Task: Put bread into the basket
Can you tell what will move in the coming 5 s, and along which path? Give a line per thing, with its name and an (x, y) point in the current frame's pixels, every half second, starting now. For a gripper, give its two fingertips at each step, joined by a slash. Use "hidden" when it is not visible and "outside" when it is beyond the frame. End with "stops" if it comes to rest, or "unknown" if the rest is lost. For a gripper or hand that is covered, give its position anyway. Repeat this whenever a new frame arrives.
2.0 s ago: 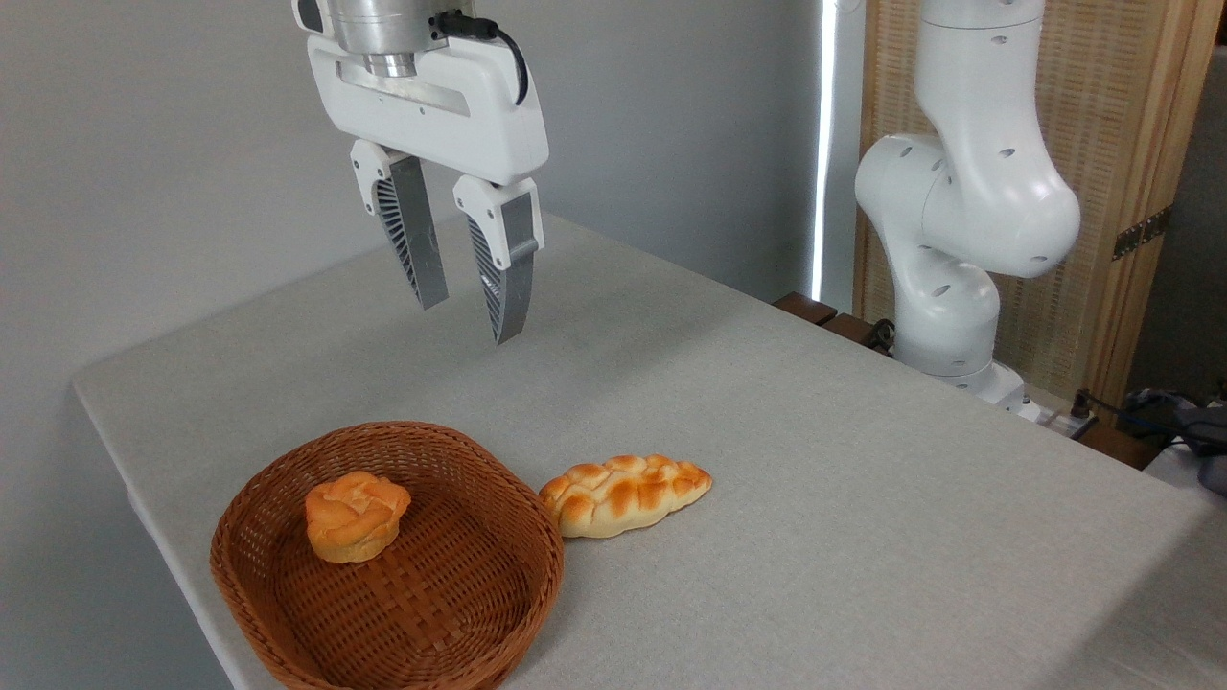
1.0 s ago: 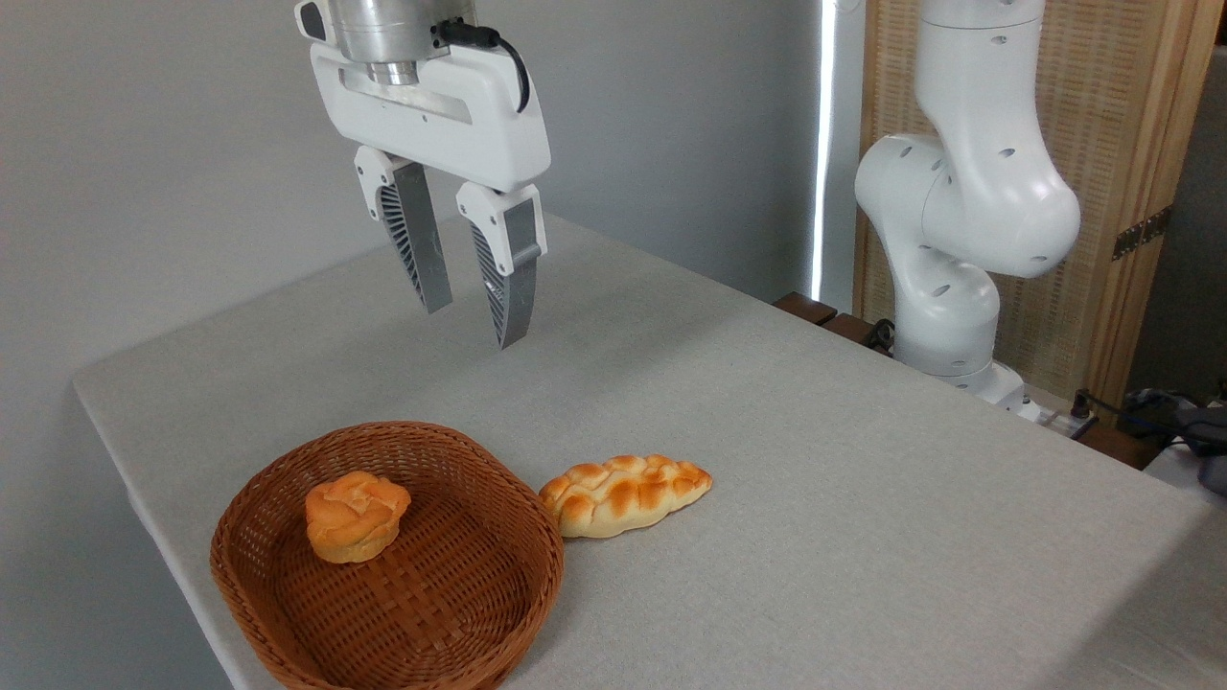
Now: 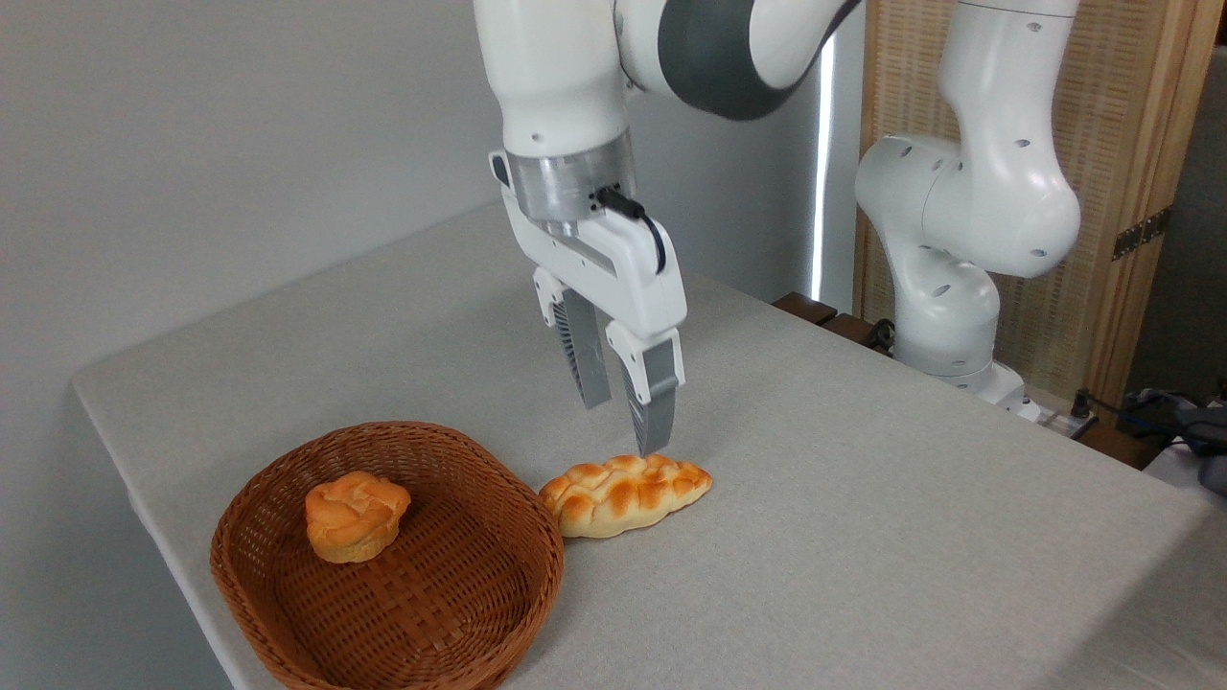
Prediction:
white gripper with grey fingers: (598, 402)/(654, 450) (621, 420)/(673, 468) (650, 433)/(698, 483) (656, 466)/(679, 512) (654, 470)/(676, 519) (652, 474)/(674, 526) (636, 477)/(655, 533) (610, 477)/(622, 533) (596, 478)/(603, 533) (593, 482)/(601, 533) (594, 489)/(600, 528)

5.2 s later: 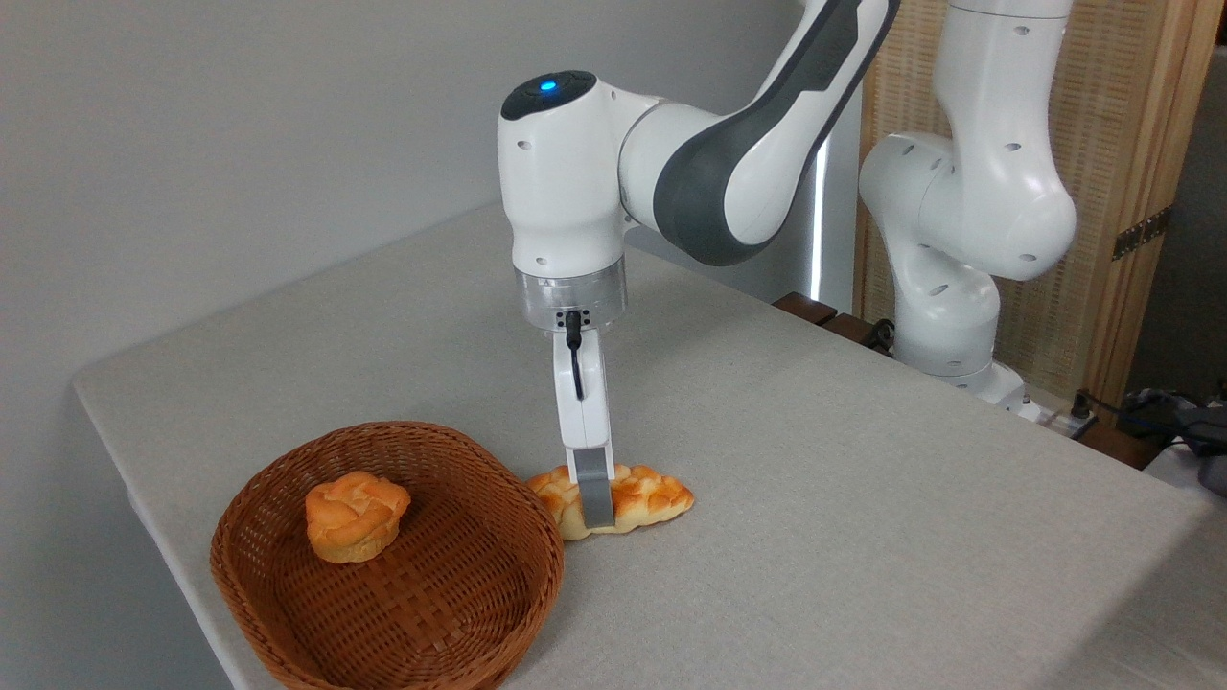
long braided bread loaf: (604, 500) (587, 449) (571, 397) (495, 394) (407, 466) (377, 517) (372, 527) (372, 529) (399, 592) stops
white gripper with grey fingers: (594, 493)/(600, 525) (582, 443)/(588, 473) (570, 393)/(576, 421) (507, 388)/(514, 418) (414, 452)/(432, 494) (388, 492)/(404, 550) (383, 500)/(401, 567) (381, 493)/(403, 571) (380, 498)/(406, 575) (378, 489)/(405, 565) (417, 416)/(458, 484)

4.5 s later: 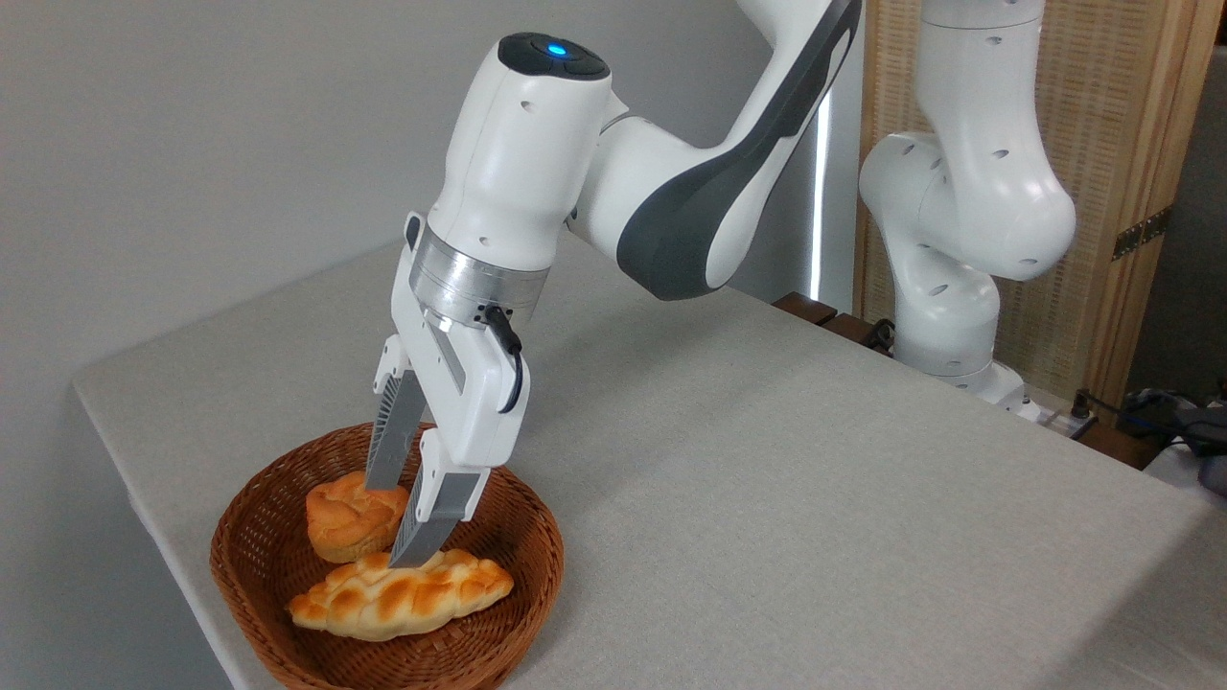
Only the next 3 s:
white gripper with grey fingers: (378, 489)/(405, 565) (417, 416)/(458, 484) (442, 348)/(496, 406) (424, 308)/(486, 349) (451, 307)/(517, 344) (459, 310)/(526, 345) (461, 310)/(527, 345)

